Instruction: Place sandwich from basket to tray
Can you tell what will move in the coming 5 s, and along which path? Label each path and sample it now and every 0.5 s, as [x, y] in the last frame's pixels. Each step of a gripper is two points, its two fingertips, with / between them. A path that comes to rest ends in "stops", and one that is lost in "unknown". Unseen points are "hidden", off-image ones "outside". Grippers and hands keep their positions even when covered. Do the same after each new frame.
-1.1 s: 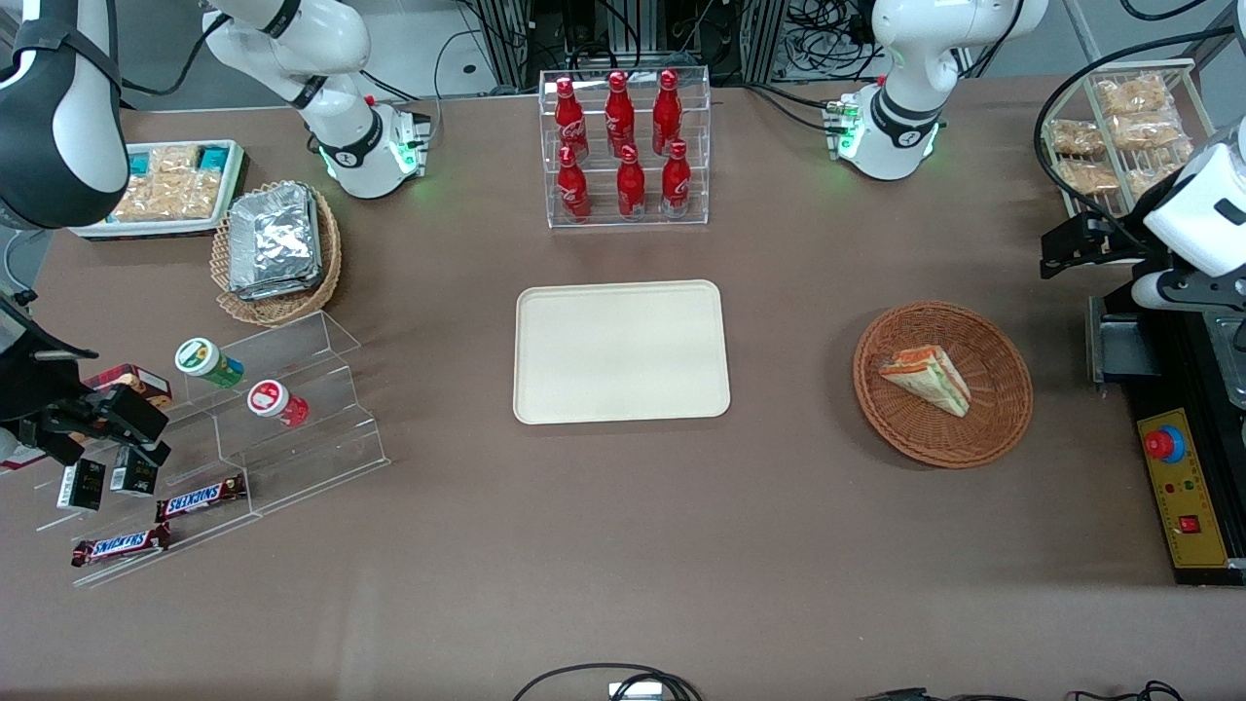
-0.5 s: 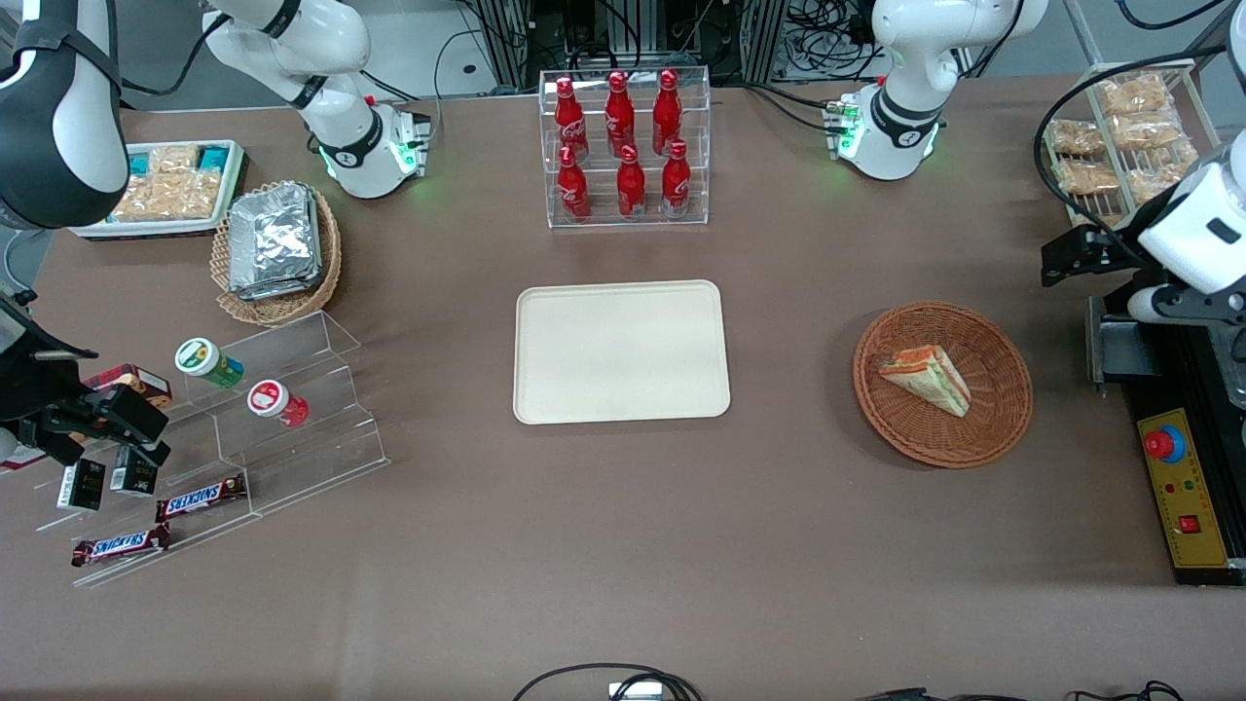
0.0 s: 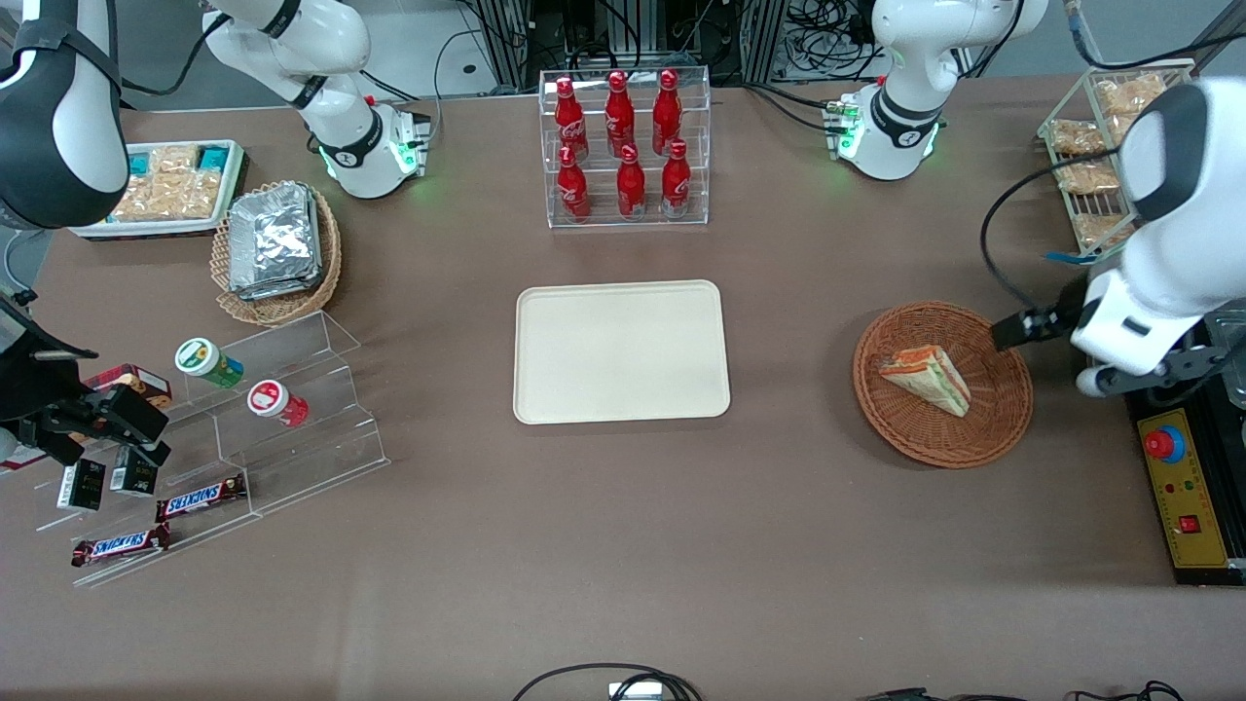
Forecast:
wrapped triangular sandwich: [929, 378] [929, 378] [929, 378] [929, 378] [929, 378] [933, 378] [951, 379] [950, 376] [841, 367] [745, 343] [693, 322]
gripper: [1000, 343]/[1069, 328] [955, 374]/[1004, 344] [940, 382]/[975, 343] [924, 387]/[950, 347] [915, 390]/[938, 350] [923, 384]/[932, 367] [943, 378]/[948, 369] [946, 374]/[954, 365] [822, 364]/[833, 358] [726, 321]/[739, 319] [680, 300]/[691, 300]

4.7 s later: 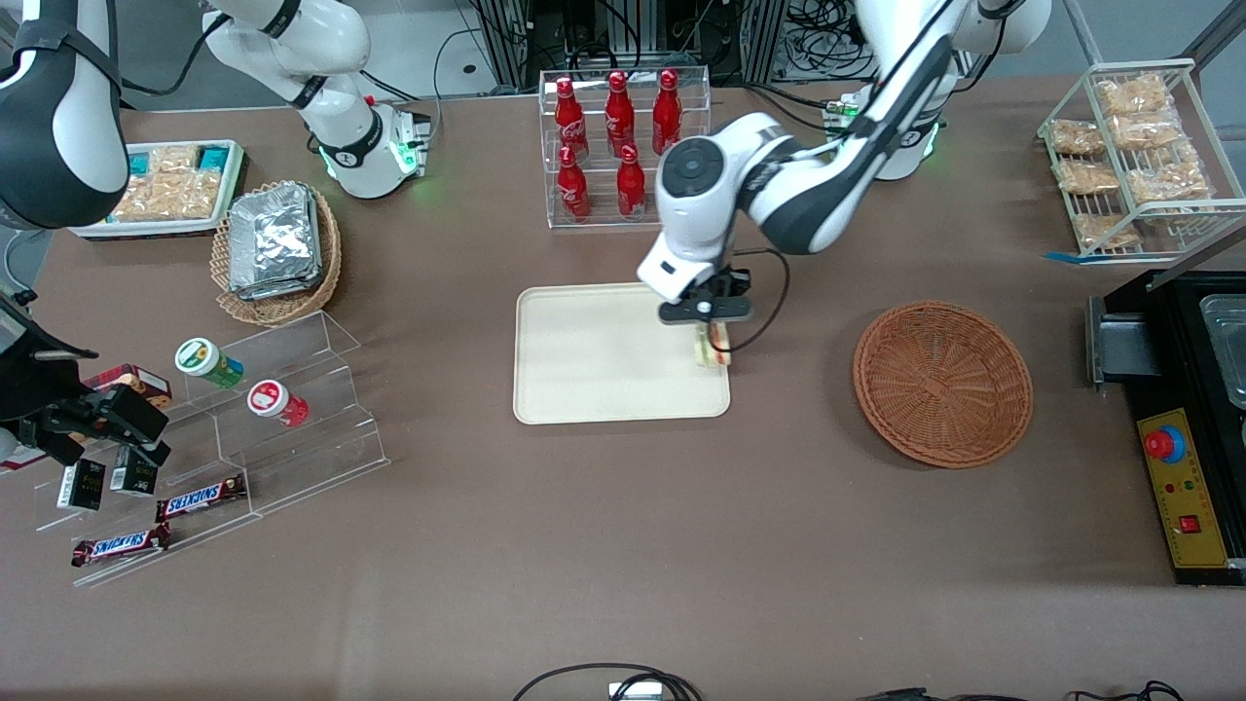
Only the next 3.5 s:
wrapped triangular sandwich: [711, 327] [676, 317] stops
gripper: [701, 309]/[713, 308] [672, 303]/[682, 303] [673, 309]/[683, 310] [665, 309]/[694, 311] [662, 326]/[712, 323] [719, 369]/[775, 349] [811, 397]/[869, 362] [920, 360]/[989, 331]

